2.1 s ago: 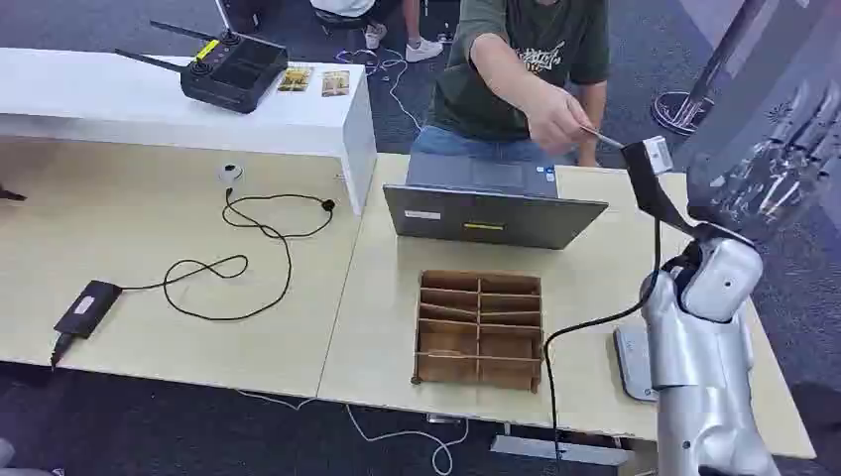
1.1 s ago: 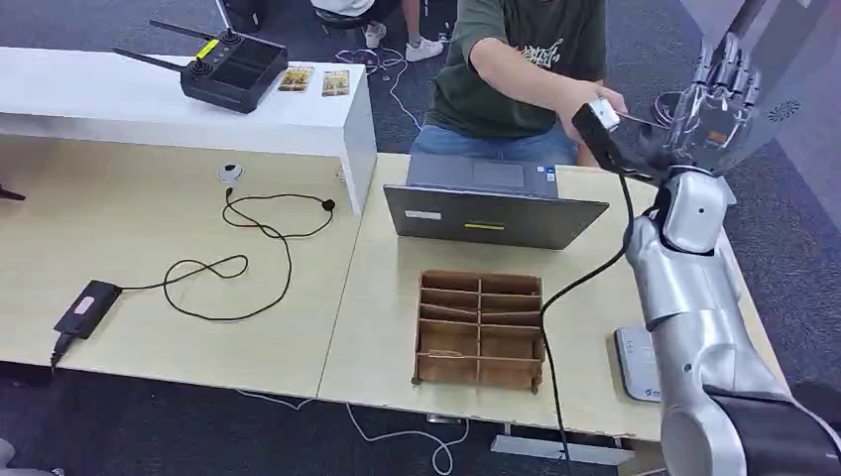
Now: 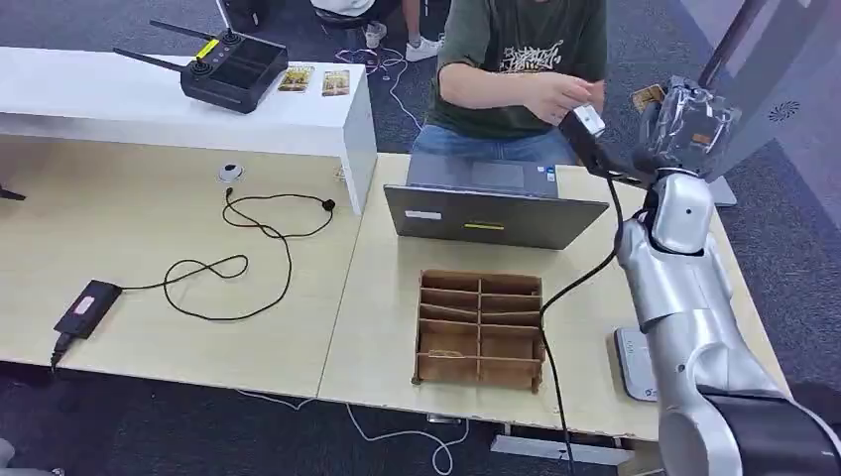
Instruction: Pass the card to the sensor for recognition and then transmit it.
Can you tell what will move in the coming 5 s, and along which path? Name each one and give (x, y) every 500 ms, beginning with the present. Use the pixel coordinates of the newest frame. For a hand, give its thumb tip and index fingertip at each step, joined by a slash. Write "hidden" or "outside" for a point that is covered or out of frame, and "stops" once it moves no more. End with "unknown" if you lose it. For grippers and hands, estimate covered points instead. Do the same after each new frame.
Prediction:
yellow printed card: (656, 101) (653, 126) (685, 155) (709, 199) (729, 245) (736, 288) (735, 327) (722, 357) (704, 365) (692, 364) (685, 366)
robot hand: (652, 107)/(673, 87) (665, 131)/(681, 113) (696, 159)/(710, 147) (719, 202)/(736, 193) (739, 250)/(757, 242) (745, 293)/(764, 285) (744, 332)/(762, 325) (731, 363)/(749, 355) (713, 372)/(731, 363) (702, 371)/(720, 363) (695, 372)/(712, 363)
human hand on the left: (593, 88)/(589, 99) (419, 155)/(409, 163) outside outside outside outside outside outside outside outside outside

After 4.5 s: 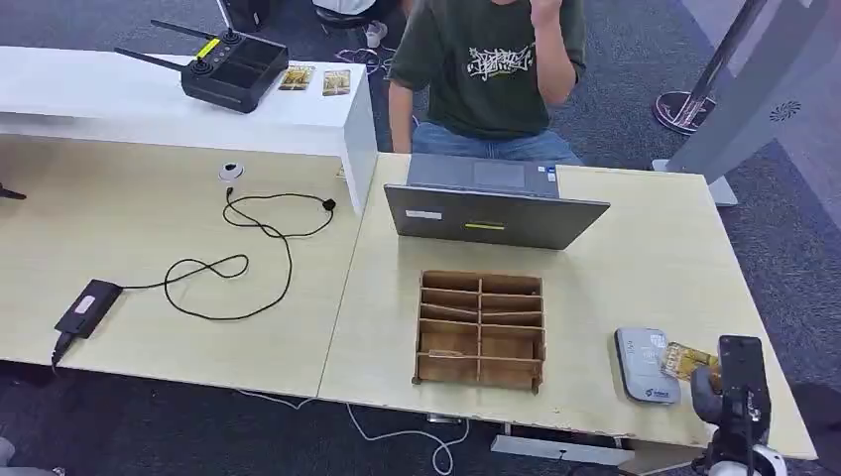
yellow printed card: (692, 364) (685, 366) (677, 368) (669, 369) (669, 369) (668, 369) (672, 356) (679, 340) (685, 323) (703, 310) (721, 296)
robot hand: (702, 371)/(720, 363) (695, 372)/(712, 363) (688, 373)/(704, 364) (681, 373)/(696, 364) (681, 373)/(696, 364) (680, 373)/(695, 364) (684, 361)/(700, 351) (690, 346)/(707, 336) (696, 330)/(714, 320) (711, 314)/(733, 305) (725, 298)/(752, 291)
human hand on the right: outside outside outside outside (519, 142)/(524, 149) outside outside outside outside outside (595, 167)/(608, 176)

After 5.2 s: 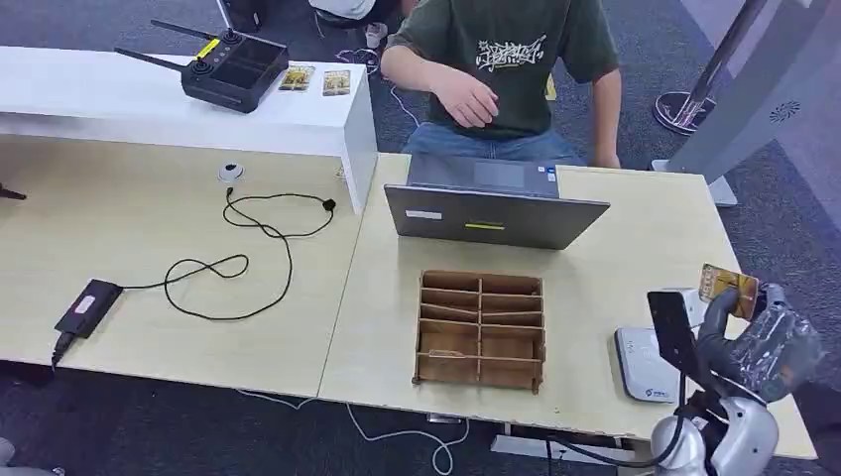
yellow printed card: (728, 291) (688, 233) (640, 182) (590, 153) (565, 146) (551, 133) (459, 61) (385, 73) (340, 80) stops
robot hand: (731, 292)/(760, 285) (691, 234)/(718, 227) (643, 182)/(669, 174) (591, 152)/(616, 141) (567, 146)/(591, 134) (552, 150)/(597, 113) (545, 157)/(605, 103) (563, 182)/(639, 124) (589, 213)/(682, 155) (626, 251)/(736, 199) (662, 291)/(788, 245)
human hand on the left: (495, 99)/(497, 114) (514, 104)/(509, 119) (549, 117)/(540, 132) (576, 128)/(564, 144) (560, 123)/(545, 141) (544, 111)/(533, 130) (457, 39)/(448, 52) (433, 48)/(422, 61) (419, 54)/(406, 67) outside outside

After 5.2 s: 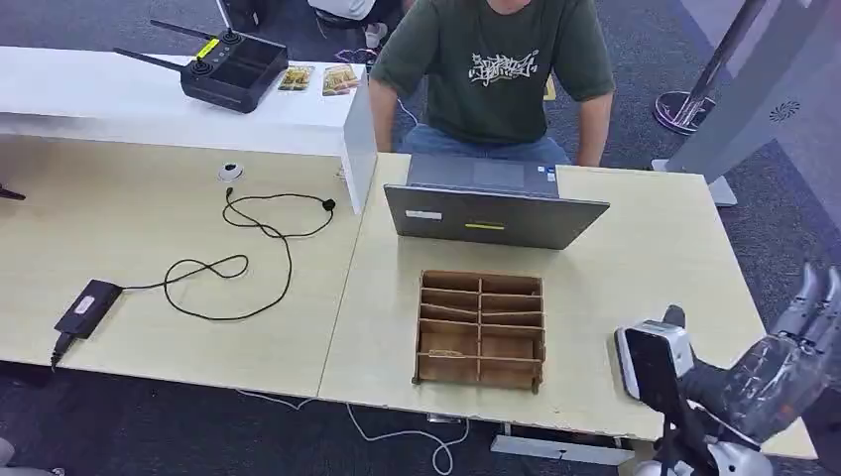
robot hand: (675, 308)/(808, 264) (698, 346)/(839, 321) (677, 366)/(791, 316) (637, 379)/(722, 312) (592, 383)/(652, 307) (562, 384)/(608, 304) (537, 380)/(572, 298) (519, 384)/(544, 301) (505, 396)/(526, 315) (489, 389)/(508, 309) (477, 382)/(493, 302)

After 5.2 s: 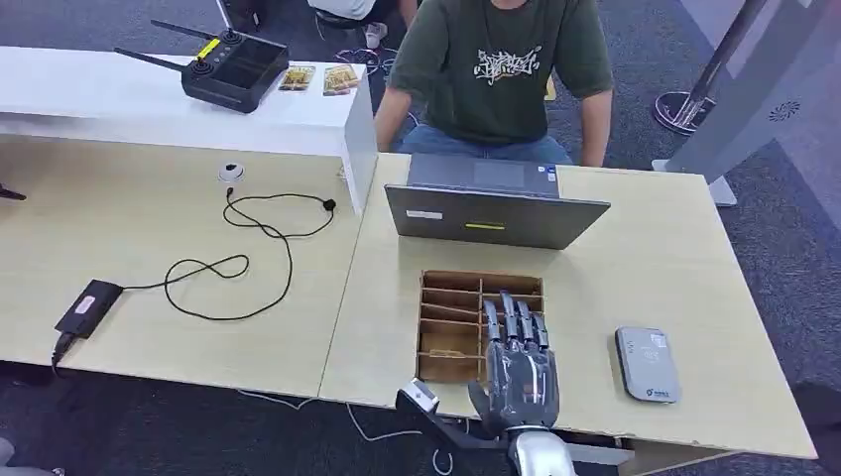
robot hand: (473, 381)/(488, 301) (469, 387)/(481, 305) (467, 386)/(482, 307) (464, 386)/(483, 309) (459, 385)/(480, 310) (450, 384)/(470, 309) (441, 387)/(455, 310) (440, 386)/(452, 310) (439, 385)/(449, 309) (438, 385)/(445, 309) (436, 385)/(440, 309)

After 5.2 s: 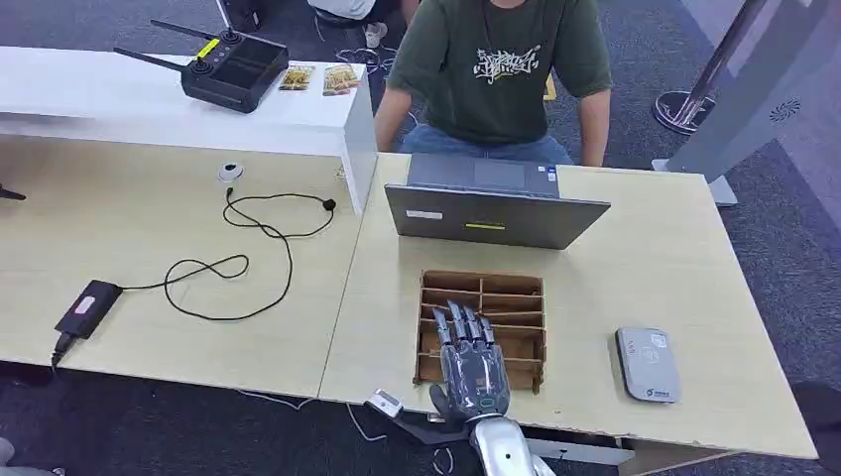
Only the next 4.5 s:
tan printed card: (444, 356) (444, 356) (444, 356) (444, 356) (444, 356) (445, 356) (445, 354) (444, 347) (459, 316) (493, 300)
robot hand: (435, 385)/(438, 309) (436, 385)/(438, 309) (436, 385)/(439, 309) (436, 385)/(439, 310) (436, 385)/(438, 310) (439, 379)/(439, 320) (444, 363)/(442, 343) (443, 356)/(439, 337) (452, 323)/(456, 305) (481, 303)/(494, 288)

